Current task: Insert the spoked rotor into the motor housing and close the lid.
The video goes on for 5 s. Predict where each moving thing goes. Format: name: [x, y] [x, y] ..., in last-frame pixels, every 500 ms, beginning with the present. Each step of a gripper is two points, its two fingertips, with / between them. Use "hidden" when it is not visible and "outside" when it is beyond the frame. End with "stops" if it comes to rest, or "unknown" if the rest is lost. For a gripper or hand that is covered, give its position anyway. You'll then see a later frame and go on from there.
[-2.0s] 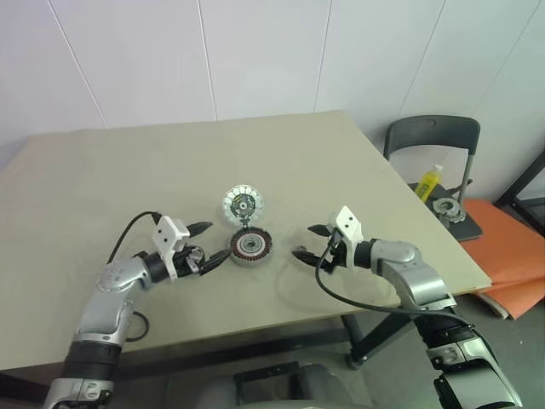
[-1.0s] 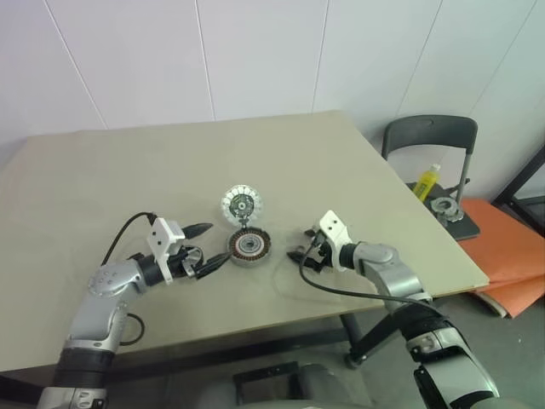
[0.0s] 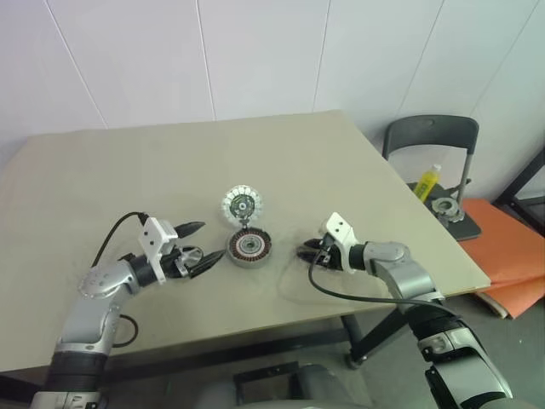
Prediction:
small metal bearing: [301, 250] [288, 246] [248, 233] [244, 244] stops
right gripper: [296, 253]/[302, 245] [284, 249]/[289, 243] [244, 233]/[249, 228] [243, 246]/[245, 240] [242, 246]/[244, 240] [242, 247]/[244, 241] [242, 247]/[244, 241] [242, 247]/[244, 241] [240, 247]/[244, 241] [235, 253]/[244, 238] [235, 248]/[242, 235]

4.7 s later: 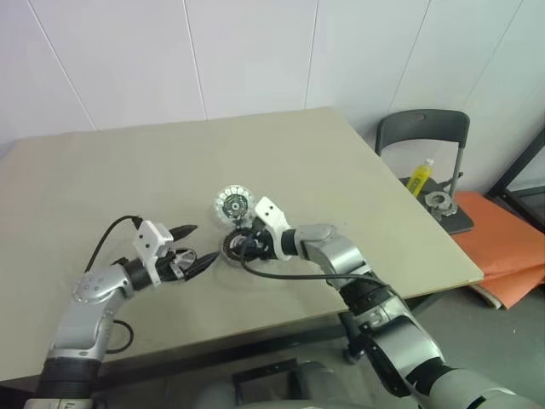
spoked rotor: [175, 262] [175, 262] [175, 262] [175, 262] [175, 262] [176, 262] [179, 261] [186, 253] [214, 240] [239, 230] [246, 233]
left gripper: [198, 226]/[220, 251] [199, 226]/[220, 251] [195, 228]/[217, 253] [183, 235]/[208, 256] [182, 264]/[195, 273] [184, 266]/[189, 269] [183, 251]/[187, 256] [192, 252]/[194, 257] [219, 240]/[221, 245] [242, 232]/[244, 237] [249, 236]/[251, 241]
right gripper: [232, 251]/[243, 233] [236, 246]/[242, 237] [238, 241]/[240, 237] [233, 236]/[235, 233] [251, 244]/[252, 241] [258, 246]/[259, 243] [261, 246]/[262, 242] [267, 247]/[268, 243] [274, 253]/[274, 250] [281, 258]/[281, 254] [288, 256]/[288, 253]

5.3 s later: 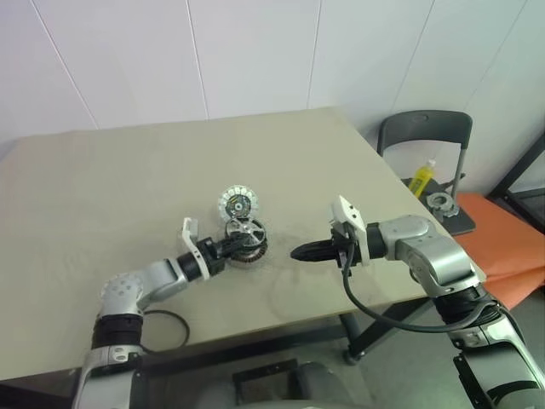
motor lid with circuit board: [238, 206] [238, 206] [238, 206] [238, 206] [237, 206] [235, 207] [232, 209] [231, 210] [225, 211] stops
right gripper: [290, 256]/[290, 253] [291, 255]/[291, 252] [297, 251]/[298, 249] stops

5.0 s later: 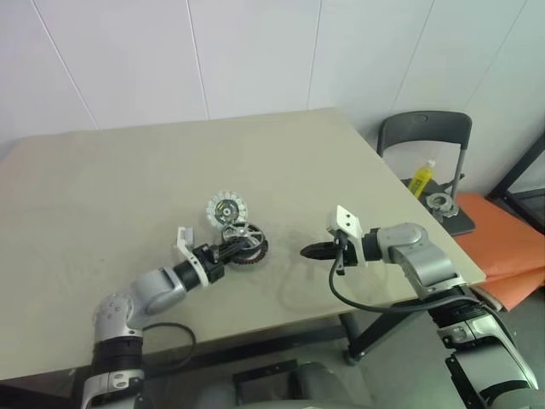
spoked rotor: [243, 238] [244, 239] [245, 240] [244, 242] [247, 245] [245, 247] [248, 247] stops
left gripper: [245, 240]/[247, 245] [247, 241]/[249, 246] [249, 242]/[250, 247] [249, 243]/[250, 248] [244, 243]/[245, 255] [239, 227]/[249, 236] [245, 229]/[254, 237] [254, 241]/[258, 246] [250, 239]/[251, 242] [229, 224]/[231, 226] [210, 247]/[212, 250]
right gripper: [300, 254]/[301, 251] [301, 255]/[301, 252] [300, 255]/[301, 252] [300, 254]/[300, 251] [301, 253]/[301, 251] [298, 253]/[299, 251] [297, 252]/[298, 249] [295, 250]/[295, 248] [294, 247]/[294, 244] [292, 240]/[292, 238] [289, 240]/[289, 238]

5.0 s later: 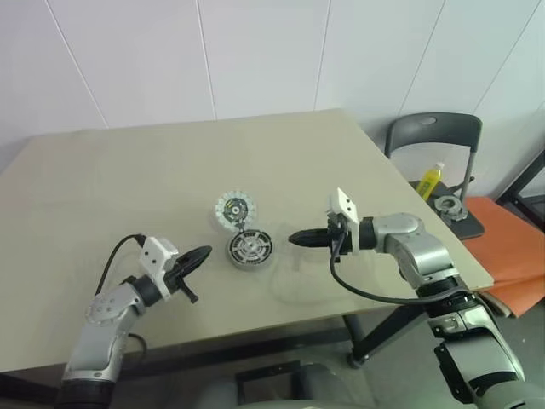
spoked rotor: [250, 247] [250, 247] [250, 247] [249, 247] [248, 246] [248, 243] [236, 228] [213, 232] stops
round motor housing: [250, 250] [250, 250] [250, 250] [249, 250] [248, 248] [248, 245] [232, 232] [214, 235] stops
motor lid with circuit board: [235, 210] [234, 210] [234, 210] [234, 210] [240, 208] [256, 201] [260, 215] [244, 232] [244, 235] [244, 238] [241, 241]
left gripper: [210, 247]/[212, 250] [210, 251]/[212, 254] [203, 259]/[204, 262] [202, 258]/[203, 260] [201, 257]/[202, 260] [200, 253]/[202, 256] [202, 254]/[204, 256] [201, 254]/[203, 256] [201, 253]/[202, 255] [200, 251]/[202, 254] [196, 246]/[198, 249]
right gripper: [289, 240]/[289, 238] [278, 253]/[278, 249] [269, 258]/[266, 249] [269, 255]/[264, 238] [264, 255]/[260, 238] [263, 251]/[260, 238] [246, 241]/[246, 237] [255, 228]/[255, 224] [245, 211]/[245, 208] [235, 193]/[236, 190] [201, 217]/[202, 214]

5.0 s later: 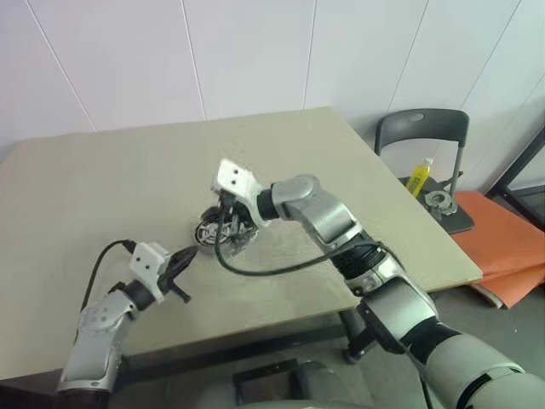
spoked rotor: [215, 232] [215, 232] [214, 233] [214, 235] [213, 238] [210, 239] [207, 240] stops
round motor housing: [215, 235] [215, 236] [214, 236] [214, 238] [212, 241] [210, 242] [207, 243] stops
motor lid with circuit board: [241, 241] [245, 241] [249, 241] [254, 237] [252, 229] [249, 225] [247, 225] [244, 224] [236, 224] [217, 223] [209, 227]
left gripper: [196, 246]/[198, 249] [193, 244]/[195, 246] [191, 241]/[192, 244] [189, 239]/[191, 242] [190, 239]/[192, 241] [193, 236]/[195, 239] [189, 233]/[190, 236] [173, 241]/[175, 244] [163, 243]/[165, 245] [164, 239]/[166, 241] [167, 235]/[169, 238]
right gripper: [201, 217]/[202, 214] [220, 227]/[220, 224] [239, 238]/[238, 234] [253, 242]/[252, 237] [234, 221]/[234, 217] [230, 201]/[230, 197] [263, 208]/[262, 204] [257, 213]/[257, 210] [247, 221]/[247, 217] [224, 228]/[225, 224] [219, 226]/[220, 222]

